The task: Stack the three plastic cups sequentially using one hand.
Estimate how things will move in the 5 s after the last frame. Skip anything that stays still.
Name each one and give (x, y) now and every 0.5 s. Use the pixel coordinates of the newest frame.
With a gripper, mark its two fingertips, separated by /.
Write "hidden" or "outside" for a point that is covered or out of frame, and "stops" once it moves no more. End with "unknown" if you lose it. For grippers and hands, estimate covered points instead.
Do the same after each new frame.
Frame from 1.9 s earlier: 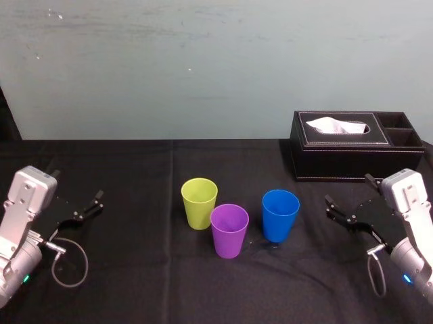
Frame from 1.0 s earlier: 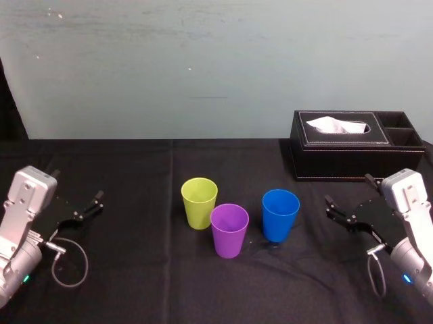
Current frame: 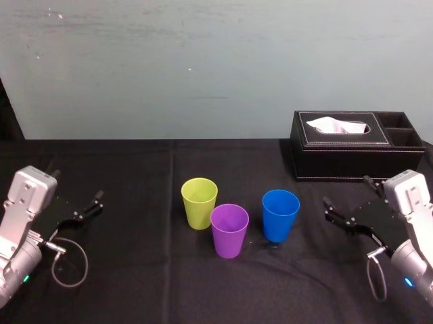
robot's right gripper: (326, 197)/(364, 178) (314, 232)/(348, 212) (286, 241)/(318, 220) (277, 238)/(310, 219) (271, 230)/(304, 212) (267, 228)/(300, 211) (265, 223)/(298, 206) (261, 225)/(294, 208) (260, 226)/(293, 209) (260, 225)/(292, 209) (264, 223)/(287, 211)

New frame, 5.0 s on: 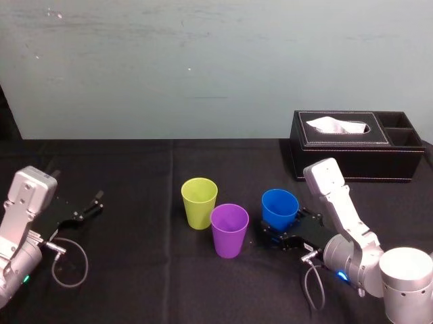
blue plastic cup: (279, 215) (280, 202) (256, 170) (227, 152) (203, 156) (198, 164) (199, 168) (200, 171) (200, 179) (200, 189) (200, 197)
robot's right gripper: (264, 223)/(287, 211) (265, 213)/(288, 200) (255, 173)/(279, 160) (210, 163)/(233, 148) (188, 170)/(210, 154) (184, 177)/(205, 162) (184, 179)/(205, 164) (187, 182)/(208, 167) (186, 184)/(207, 170) (183, 187)/(211, 167) (182, 187)/(212, 166)

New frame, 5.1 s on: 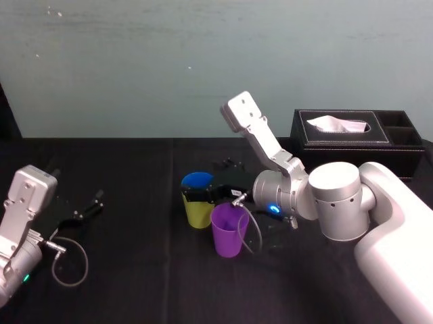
purple plastic cup: (229, 230) (229, 230) (229, 230) (229, 230) (229, 230) (229, 230) (229, 230) (229, 230) (229, 230) (230, 229) (226, 214)
robot's right gripper: (182, 187)/(212, 166) (201, 176)/(233, 155) (225, 205)/(258, 182) (235, 247)/(268, 224) (229, 254)/(262, 232) (222, 249)/(255, 229) (214, 244)/(247, 224) (212, 242)/(245, 223) (210, 240)/(243, 221) (215, 238)/(239, 224) (214, 235)/(238, 221)

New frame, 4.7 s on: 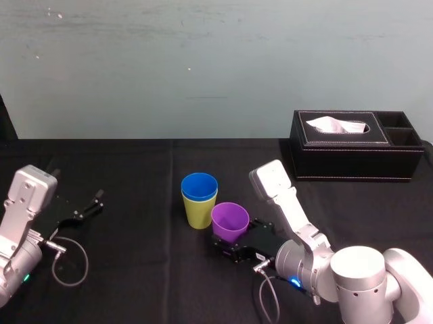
purple plastic cup: (230, 229) (224, 204) (217, 180) (208, 164) (201, 162) (199, 170) (199, 183) (200, 193) stops
robot's right gripper: (215, 237)/(238, 224) (213, 225)/(237, 210) (206, 188)/(230, 173) (191, 170)/(215, 156) (187, 167)/(211, 154) (183, 175)/(207, 162) (183, 177)/(206, 164) (179, 180)/(212, 161) (193, 166)/(228, 147) (238, 172)/(276, 155) (255, 199)/(294, 183)

